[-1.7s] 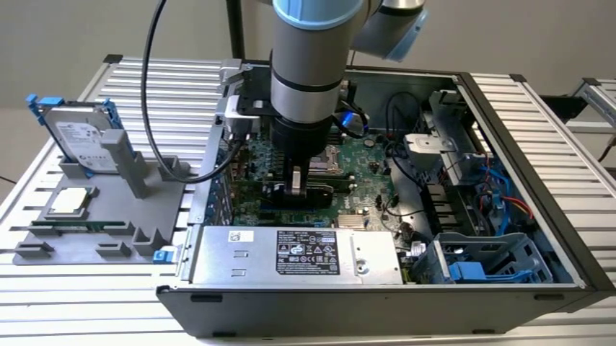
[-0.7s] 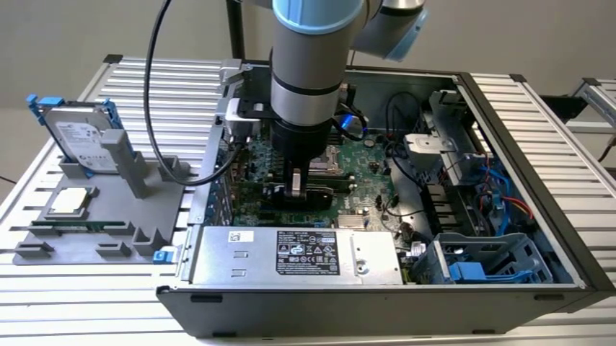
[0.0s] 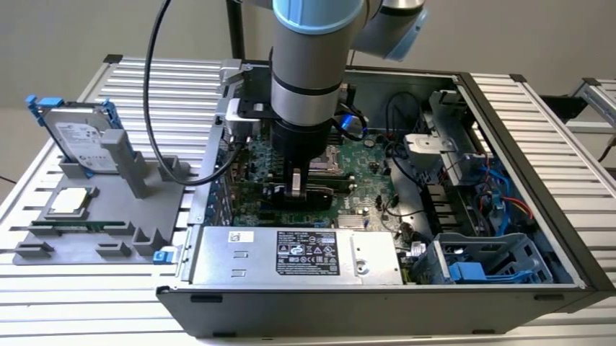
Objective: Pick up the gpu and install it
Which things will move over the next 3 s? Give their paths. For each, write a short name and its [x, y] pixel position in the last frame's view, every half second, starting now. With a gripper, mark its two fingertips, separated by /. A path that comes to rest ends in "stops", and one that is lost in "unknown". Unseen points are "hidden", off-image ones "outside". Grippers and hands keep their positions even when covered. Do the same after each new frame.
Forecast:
gripper: [293, 200]/[293, 200] [293, 200]/[293, 200] [294, 174]/[294, 219] [294, 174]/[294, 218] [295, 165]/[294, 210] [296, 155]/[295, 200] [295, 178]/[295, 178]

